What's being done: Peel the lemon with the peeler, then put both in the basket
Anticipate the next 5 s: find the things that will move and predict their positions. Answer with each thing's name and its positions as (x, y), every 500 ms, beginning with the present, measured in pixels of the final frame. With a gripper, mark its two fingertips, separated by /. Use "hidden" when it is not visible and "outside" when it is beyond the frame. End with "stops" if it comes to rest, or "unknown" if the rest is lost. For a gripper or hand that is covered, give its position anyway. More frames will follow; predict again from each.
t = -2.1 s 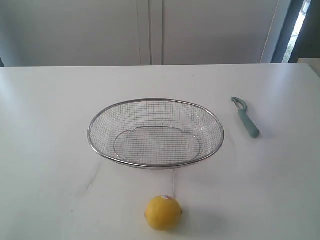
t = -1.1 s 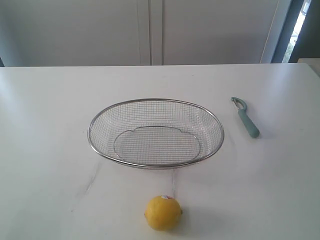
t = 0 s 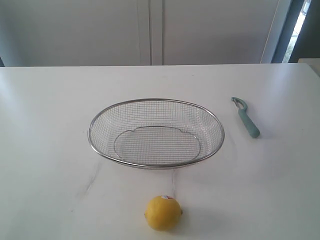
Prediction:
teal peeler: (246, 118) (246, 118) (246, 118) (246, 118) (246, 118) (246, 118) (246, 118) (246, 118) (251, 108) (267, 85) (285, 80)
robot's right gripper: outside outside (296, 85)/(296, 85) (260, 104)/(263, 103) (241, 117)/(259, 109) (238, 126)/(255, 118) (238, 125)/(254, 118) (239, 126)/(252, 121) (244, 124)/(253, 121) (262, 92)/(273, 89) (275, 87)/(289, 85)

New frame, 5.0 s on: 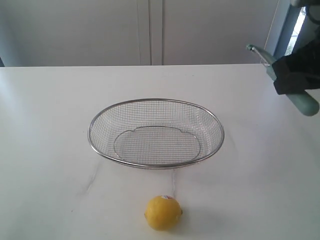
teal peeler: (285, 80) (279, 125) (280, 128) (281, 131) stops
robot's left gripper: outside outside outside outside outside outside outside outside outside outside (104, 192)/(104, 194)
robot's right gripper: (275, 87)/(289, 85) (277, 138)/(289, 132) (280, 146)/(292, 140) stops

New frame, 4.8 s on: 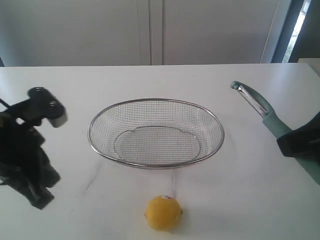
teal peeler: (282, 134) (282, 129) (282, 130) (282, 131) (282, 132) (282, 132) (268, 130) (238, 129) (194, 137) (177, 134) (153, 140)
yellow lemon: (163, 213) (163, 213) (163, 213) (163, 213) (163, 213) (163, 215) (134, 149) (116, 107) (115, 111) (116, 112) (121, 107)
robot's left gripper: (51, 180)/(52, 182) (147, 191)/(150, 208) (163, 181)/(167, 235) (163, 189)/outside (163, 195)/outside (164, 199)/(167, 238) (138, 132)/(144, 175) (112, 89)/(128, 127) (110, 99)/(128, 136) (111, 97)/(131, 133) (113, 90)/(134, 125)
robot's right gripper: (280, 148)/(293, 141) (280, 143)/(292, 137) (280, 145)/(292, 139) (280, 145)/(292, 139) (280, 146)/(292, 140) (280, 147)/(292, 140) (276, 135)/(289, 131) (232, 137)/(243, 137) (191, 141)/(199, 142) (169, 147)/(177, 148) (145, 144)/(154, 147)

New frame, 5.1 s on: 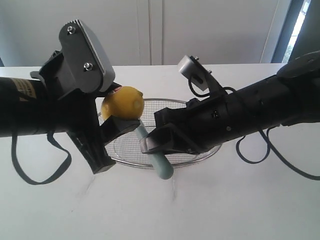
teal peeler: (147, 142) (147, 141) (154, 124) (162, 129) (171, 134) (155, 145) (147, 148) (147, 139) (183, 114) (206, 108) (200, 131)
yellow lemon: (122, 106) (121, 112) (122, 113) (121, 109) (119, 106) (118, 104) (118, 107) stops
robot's left gripper: (117, 91)/(138, 125) (116, 98)/(136, 130) (117, 98)/(137, 131) (117, 98)/(137, 131) (115, 92)/(135, 125) (114, 90)/(134, 123) (114, 93)/(134, 127) (113, 94)/(133, 128) stops
robot's right gripper: (140, 148)/(150, 150) (139, 147)/(149, 150) (144, 133)/(154, 135) (163, 119)/(174, 120) (181, 124)/(193, 125) (149, 151)/(160, 153) (137, 157)/(149, 159) (137, 147)/(149, 148) (154, 125)/(166, 126) (202, 114)/(215, 114) (190, 142)/(202, 143)

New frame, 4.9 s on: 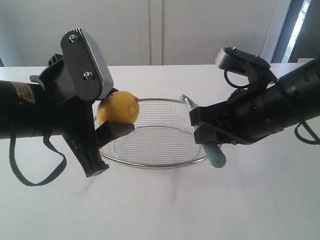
teal peeler: (203, 131) (187, 130) (170, 129) (154, 128) (182, 98) (219, 104) (212, 139) (190, 148) (161, 153) (150, 148) (159, 125)
robot's right gripper: (194, 138)/(207, 139) (154, 157)/(166, 158) (135, 149)/(148, 149) (144, 137)/(156, 138) (173, 108)/(186, 109) (210, 113)/(223, 114) (206, 142)/(218, 142) (181, 158)/(192, 160) (146, 163)/(156, 165) (138, 158)/(149, 161) (147, 133)/(158, 135)

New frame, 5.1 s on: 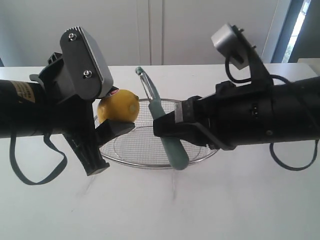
teal peeler: (162, 118) (226, 55) (235, 33) (218, 44) (202, 70) (193, 86) (183, 114) (178, 130) (176, 136) (175, 138) (174, 138)
yellow lemon: (118, 109) (118, 109) (105, 102) (87, 95) (71, 90) (62, 88) (62, 87) (62, 87) stops
robot's left gripper: (114, 93)/(133, 128) (114, 93)/(133, 128) (111, 99)/(130, 134) (62, 82)/(89, 101) (52, 86)/(80, 101) (51, 86)/(79, 101) (51, 86)/(79, 100) (51, 85)/(79, 100) (51, 85)/(79, 100) (51, 85)/(79, 100) (51, 82)/(80, 97)
robot's right gripper: (152, 129)/(163, 130) (226, 74)/(241, 73) (228, 22)/(243, 17) (203, 58)/(215, 53) (192, 87)/(202, 82) (189, 96)/(199, 91) (183, 121)/(192, 116) (177, 141)/(184, 135) (177, 146)/(184, 139) (168, 105)/(186, 91) (224, 80)/(224, 80)

